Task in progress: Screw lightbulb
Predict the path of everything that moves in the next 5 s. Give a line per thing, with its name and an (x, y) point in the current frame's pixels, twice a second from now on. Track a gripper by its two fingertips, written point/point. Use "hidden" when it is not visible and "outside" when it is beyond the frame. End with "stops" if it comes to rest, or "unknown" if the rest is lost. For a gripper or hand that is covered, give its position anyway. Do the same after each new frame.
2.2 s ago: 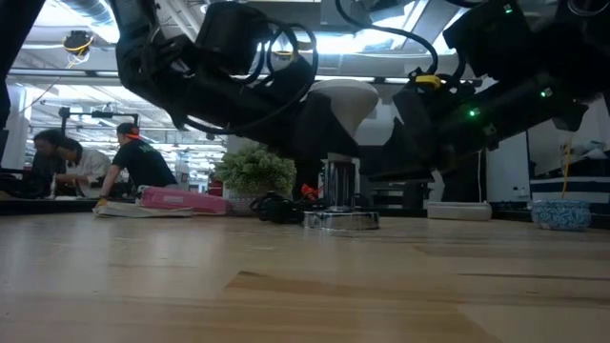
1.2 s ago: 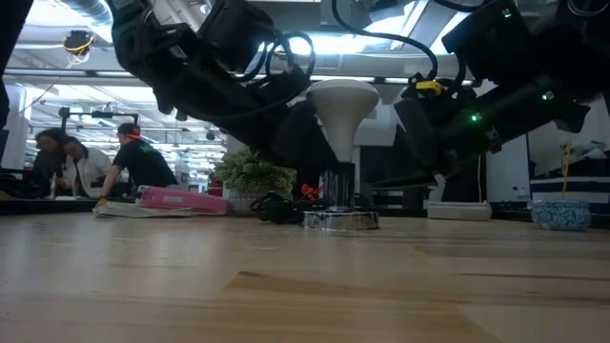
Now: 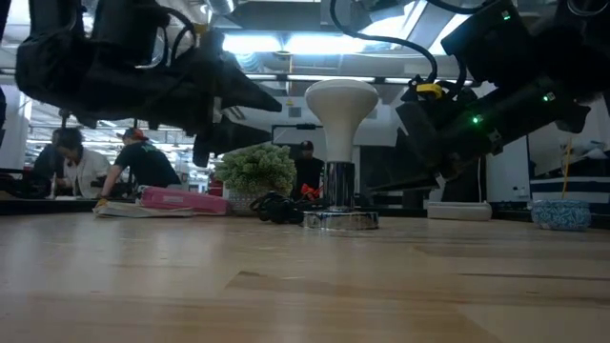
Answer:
white light bulb: (342, 117) (342, 117) (342, 117) (342, 116) (342, 114) (342, 113) (343, 112) (345, 110) stops
chrome lamp base: (341, 200) (341, 200) (341, 200) (342, 199) (343, 197) (344, 196) (343, 196) (340, 195) (333, 194) (327, 192) (333, 195)
bundled black power cord: (280, 208) (280, 208) (280, 208) (281, 208) (282, 208) (282, 208) (283, 208) (285, 208) (291, 208) (296, 208) (303, 207)
robot's left gripper: (273, 135)/(281, 108) (309, 128)/(320, 112) (330, 148)/(343, 135) (344, 145)/(358, 133) (346, 144)/(355, 137) (346, 144)/(355, 136) (346, 143)/(355, 136) (347, 143)/(356, 136) (350, 141)/(359, 133) (347, 147)/(356, 140) (347, 149)/(356, 143)
robot's right gripper: (367, 187)/(375, 191) (367, 187)/(375, 191) (367, 187)/(375, 191) (368, 188)/(376, 192) (371, 189)/(381, 192) (377, 212)/(387, 216) (380, 213)/(390, 219) (376, 182)/(386, 186) (364, 207)/(375, 212) (368, 218)/(379, 226) (354, 181)/(365, 188)

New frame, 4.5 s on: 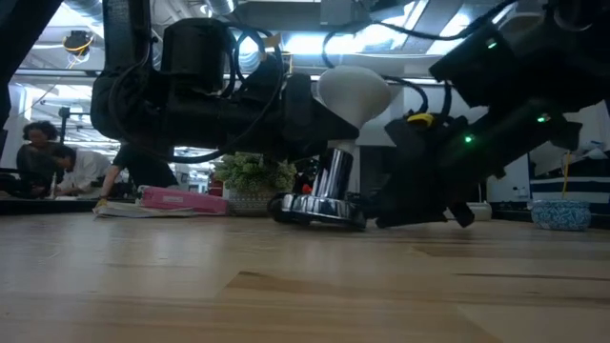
chrome lamp base: (327, 192) (333, 195) (339, 198) (342, 200) (342, 200) (342, 200) (342, 200) (340, 199) stops
bundled black power cord: (296, 208) (303, 207) (310, 207) (313, 207) (313, 207) (333, 204) (366, 203) (392, 205) (406, 203) (382, 186) (380, 187)
robot's right gripper: (368, 218)/(379, 226) (354, 181)/(365, 188) (387, 167)/(395, 162) (381, 210)/(386, 202) (367, 207)/(372, 201) (369, 209)/(369, 208) (399, 232)/(399, 232) (427, 246)/(427, 245) (419, 219)/(419, 220) (354, 148)/(355, 149) (349, 151)/(351, 155)

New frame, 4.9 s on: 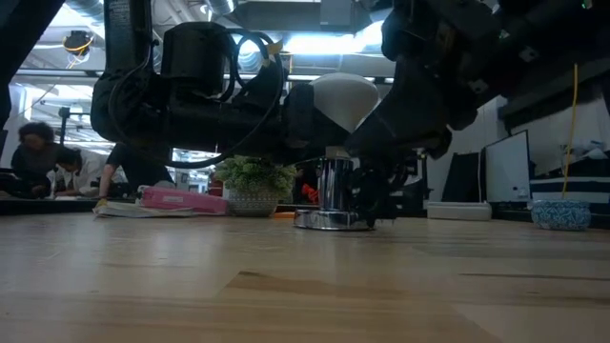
bundled black power cord: (379, 187) (383, 188) (394, 194) (403, 199) (407, 204) (407, 206) (408, 208) (409, 215) (366, 214) (361, 212) (361, 212)
robot's right gripper: (350, 152)/(351, 154) (340, 141)/(347, 153) (379, 183)/(381, 192) (381, 194)/(386, 196) (396, 204)/(401, 207) (389, 172)/(394, 166) (372, 163)/(382, 156) (384, 221)/(391, 218) (364, 190)/(374, 202) (336, 147)/(345, 155) (386, 184)/(393, 184)

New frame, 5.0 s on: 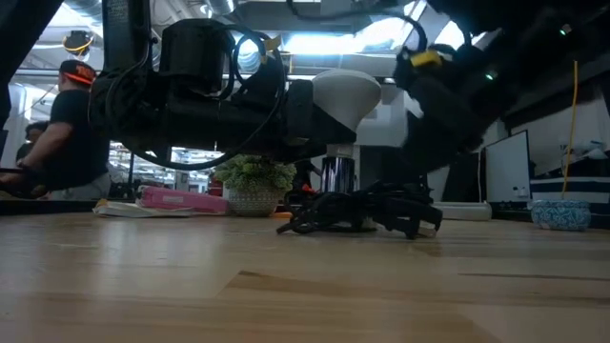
bundled black power cord: (361, 212) (334, 210) (320, 207) (309, 205) (326, 202) (335, 212) (319, 209) (304, 207) (295, 205) (291, 204) (287, 203)
robot's right gripper: (386, 184)/(393, 184) (371, 237)/(383, 239) (305, 212)/(319, 214) (302, 179)/(316, 174) (330, 148)/(339, 143) (370, 203)/(376, 192) (360, 221)/(371, 217) (313, 183)/(328, 194) (339, 145)/(351, 144) (374, 189)/(384, 181) (372, 230)/(382, 222)

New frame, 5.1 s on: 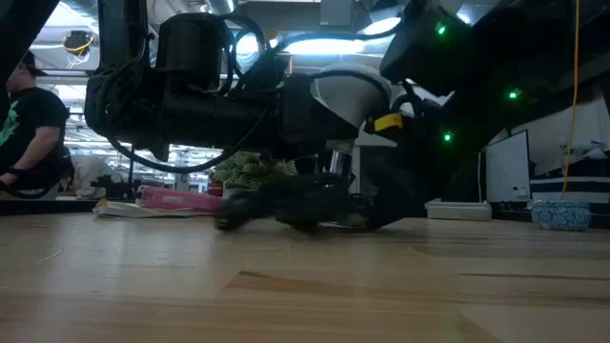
white light bulb: (349, 105) (347, 107) (345, 108) (345, 109) (345, 109) (344, 109) (342, 109) (344, 108) (348, 105) (351, 102) (362, 105)
chrome lamp base: (331, 195) (335, 197) (339, 200) (339, 200) (339, 200) (340, 200) (343, 200) (343, 199) (338, 197) (333, 194) (348, 196)
bundled black power cord: (286, 203) (279, 208) (271, 212) (270, 213) (270, 213) (271, 213) (276, 213) (276, 213) (265, 213) (254, 213) (272, 213)
robot's right gripper: (371, 231)/(382, 224) (328, 198)/(339, 201) (348, 213)/(358, 209) (358, 191)/(368, 187) (373, 190)/(379, 186) (370, 180)/(378, 175) (376, 192)/(387, 186) (384, 210)/(396, 206) (382, 226)/(394, 225) (371, 227)/(384, 229) (362, 211)/(374, 217)

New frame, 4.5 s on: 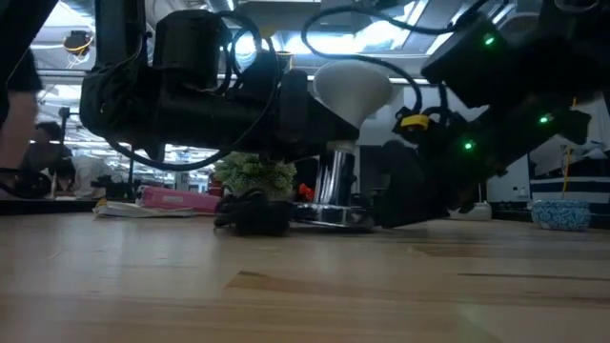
white light bulb: (351, 102) (362, 105) (373, 109) (380, 111) stops
chrome lamp base: (333, 194) (348, 196) (363, 198) (373, 200) stops
bundled black power cord: (254, 213) (272, 213) (290, 213) (304, 213) stops
robot's left gripper: (346, 148)/(356, 142) (345, 148)/(355, 143) (357, 146)/(368, 139) (378, 148)/(390, 143) (376, 153)/(389, 149) stops
robot's right gripper: (371, 227)/(384, 229) (362, 211)/(374, 217) (386, 149)/(399, 152) (408, 193)/(420, 188) (413, 221)/(424, 219) (390, 203)/(402, 209) (393, 152)/(404, 159) (439, 45)/(440, 56) (457, 36)/(456, 46) (457, 118)/(459, 124) (444, 156)/(447, 167)

